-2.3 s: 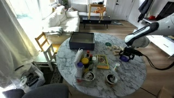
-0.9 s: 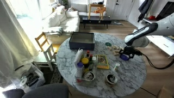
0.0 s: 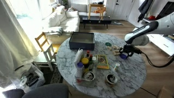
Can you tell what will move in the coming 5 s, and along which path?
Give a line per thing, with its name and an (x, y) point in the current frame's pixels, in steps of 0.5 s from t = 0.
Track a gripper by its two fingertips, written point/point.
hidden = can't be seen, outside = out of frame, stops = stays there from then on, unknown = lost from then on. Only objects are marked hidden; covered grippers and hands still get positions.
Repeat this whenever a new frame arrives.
blue plastic lid: (124, 56) (123, 56) (122, 55) (122, 55) (122, 55) (122, 55) (120, 54) (120, 54) (120, 53) (119, 52) (117, 51)
wooden block: (117, 54) (117, 53) (117, 52) (117, 52) (117, 52) (117, 52) (116, 51) (116, 51) stops
gripper: (126, 58)/(120, 56) (126, 58)/(120, 56) (126, 58)/(120, 56) (126, 58)/(119, 56) (127, 58)/(120, 56) (125, 58)/(121, 56) (124, 57)/(122, 56) (123, 56)/(123, 56) (123, 55)/(123, 55) (123, 53)/(123, 52) (124, 52)/(124, 52)

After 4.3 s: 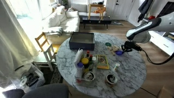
blue plastic lid: (119, 53) (118, 51) (116, 50) (108, 51) (105, 53) (105, 55) (100, 61) (95, 66) (93, 67) (91, 69) (90, 71)
gripper: (123, 53)/(123, 53) (124, 52)/(123, 52) (122, 51)/(121, 50) (113, 50)/(112, 50) (109, 53)/(109, 53) (109, 52)/(109, 52) (104, 57)/(103, 57) (98, 66)/(97, 66) (95, 66)/(95, 66) (94, 65)/(94, 65) (93, 67)/(93, 68)

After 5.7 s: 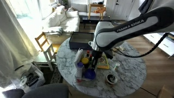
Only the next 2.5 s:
blue plastic lid: (90, 74) (90, 75) (90, 75) (91, 76) (91, 77) (91, 78)
gripper: (93, 70)/(93, 70) (94, 71)/(94, 71) (95, 71)/(95, 71) (96, 72)/(96, 73) (97, 73)/(97, 74) (97, 70)/(95, 74)

